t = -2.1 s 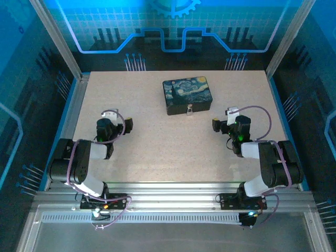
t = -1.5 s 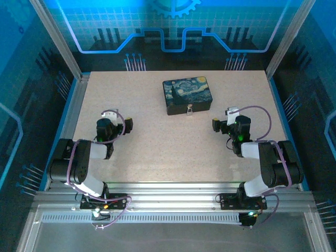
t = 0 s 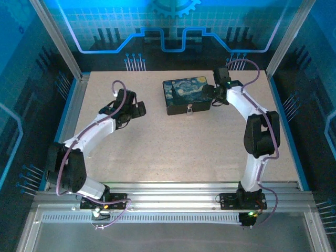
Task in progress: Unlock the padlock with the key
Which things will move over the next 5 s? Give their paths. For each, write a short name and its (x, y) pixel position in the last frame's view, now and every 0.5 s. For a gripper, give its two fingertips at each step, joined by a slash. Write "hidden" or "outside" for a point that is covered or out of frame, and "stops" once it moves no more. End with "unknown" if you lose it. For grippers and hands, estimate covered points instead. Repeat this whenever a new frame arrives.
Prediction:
black tin box with Starry Night lid: (187, 96) (185, 96) (172, 104) (159, 114) stops
small metal padlock: (190, 111) (188, 112) (178, 119) (169, 128) (169, 128) (169, 128) (169, 128) (169, 128) (169, 128) hidden hidden
robot's left gripper: (122, 113)/(140, 108) (126, 113)/(144, 108) (132, 112)/(149, 108) (126, 118)/(143, 112) (89, 145)/(100, 130) (83, 155)/(89, 143) (81, 157)/(86, 148) (83, 154)/(85, 150) (94, 142)/(94, 141) (153, 126)/(154, 126) (194, 138)/(195, 138)
robot's right gripper: (205, 95)/(221, 99) (200, 95)/(213, 95) (182, 102)/(191, 97) (173, 109)/(183, 103) (174, 101)/(185, 95) (168, 111)/(178, 104) (168, 114)/(177, 107) (169, 115)/(179, 108) (170, 115)/(181, 109) (185, 110)/(196, 109) (207, 120)/(218, 123)

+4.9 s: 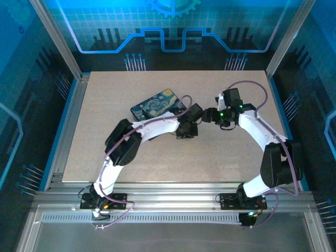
small keys on a ring: hidden (199, 144) (201, 144) (201, 144) (202, 145) (202, 145) (199, 139) (197, 132) (196, 129) (195, 129) (186, 137)
robot's left gripper: (189, 136)/(189, 136) (191, 139)/(198, 139) (170, 136)/(178, 134) (173, 134)/(181, 132) (173, 133)/(181, 132) (173, 133)/(181, 132) (183, 138)/(188, 137) (191, 137)/(195, 135) (191, 135)/(194, 134) (191, 134)/(193, 133) (183, 139)/(183, 139)
robot's right gripper: (203, 118)/(214, 121) (213, 124)/(222, 128) (200, 139)/(207, 141) (200, 146)/(205, 149) (201, 146)/(204, 148) (203, 146)/(203, 146) (200, 138)/(200, 138) (197, 131)/(197, 131) (196, 129)/(196, 129) (195, 129)/(195, 129) (199, 129)/(203, 133)

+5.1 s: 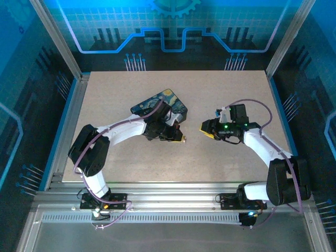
small keys on a ring: (184, 139) (186, 140) (186, 137) (185, 136) (184, 136) (184, 136) (184, 136) (185, 135) (184, 135) (185, 135) (191, 131)
robot's left gripper: (182, 140)/(182, 140) (184, 141)/(184, 141) (183, 136)/(183, 136) (183, 136)/(183, 136) (182, 136)/(182, 136) (182, 136)/(182, 136) (182, 136)/(182, 136) (182, 136)/(182, 136) (181, 136)/(182, 136) (175, 130)/(180, 132) (168, 133)/(177, 132)
robot's right gripper: (200, 129)/(204, 132) (192, 132)/(194, 132) (188, 134)/(189, 134) (187, 133)/(188, 133) (185, 134)/(185, 134) (186, 133)/(187, 133) (185, 134)/(185, 134) (185, 133)/(186, 132) (185, 132)/(185, 132) (187, 131)/(187, 131) (193, 128)/(193, 128)

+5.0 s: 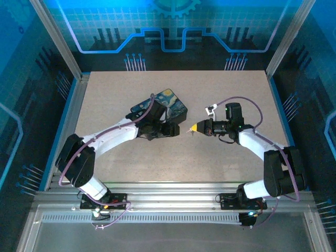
small keys on a ring: (191, 131) (191, 131) (190, 131) (188, 132) (188, 134) (188, 134) (188, 134) (186, 134) (185, 134) (185, 136) (187, 133)
robot's left gripper: (168, 134)/(177, 132) (181, 133)/(188, 132) (185, 134)/(190, 133) (186, 134)/(187, 133) (185, 132)/(185, 132) (185, 137)/(185, 137) (184, 135)/(184, 135) (184, 136)/(185, 136) (183, 135)/(183, 135) (182, 135)/(182, 135) (175, 130)/(181, 129)
robot's right gripper: (193, 128)/(193, 128) (193, 127)/(193, 127) (192, 127)/(192, 127) (190, 128)/(190, 128) (191, 125)/(193, 126) (191, 127)/(191, 128) (189, 130)/(190, 130) (188, 131)/(188, 131) stops

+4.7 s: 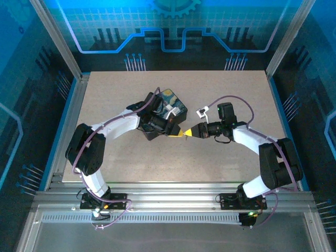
black tin box with Starry Night lid: (159, 114) (159, 114) (159, 113) (158, 111) (158, 109) (158, 109) (158, 109) (158, 109) (157, 108) stops
small keys on a ring: (185, 136) (188, 131) (191, 129) (193, 129) (193, 131) (195, 131) (198, 131) (201, 131) (202, 129) stops
robot's left gripper: (182, 135)/(182, 135) (168, 128)/(176, 127) (163, 134)/(174, 131) (161, 132)/(171, 128) (162, 128)/(168, 126) (161, 129)/(165, 128) (163, 122)/(163, 122) (163, 127)/(173, 124) (164, 126)/(174, 122) (164, 123)/(171, 120) (163, 123)/(170, 120)
robot's right gripper: (186, 133)/(186, 133) (190, 129)/(190, 129) (193, 126)/(193, 126) (194, 126)/(194, 126) (194, 128)/(194, 129) (195, 131)/(195, 131) (198, 130)/(198, 130) (202, 129)/(202, 129) (205, 126)/(205, 126) stops

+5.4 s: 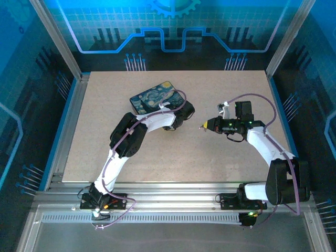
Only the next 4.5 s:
black tin box with Starry Night lid: (158, 105) (158, 106) (163, 109) (163, 110) (163, 111) stops
small metal padlock: hidden hidden (165, 124) (165, 120) (165, 115) (164, 107) (163, 101) stops
robot's left gripper: (164, 123)/(168, 121) (161, 124)/(166, 123) (162, 126)/(167, 125) (162, 129)/(167, 127) (162, 121)/(168, 119) (163, 111)/(172, 108) (146, 92)/(161, 90) (139, 97)/(151, 95) (157, 105)/(165, 102) (145, 101)/(156, 99)

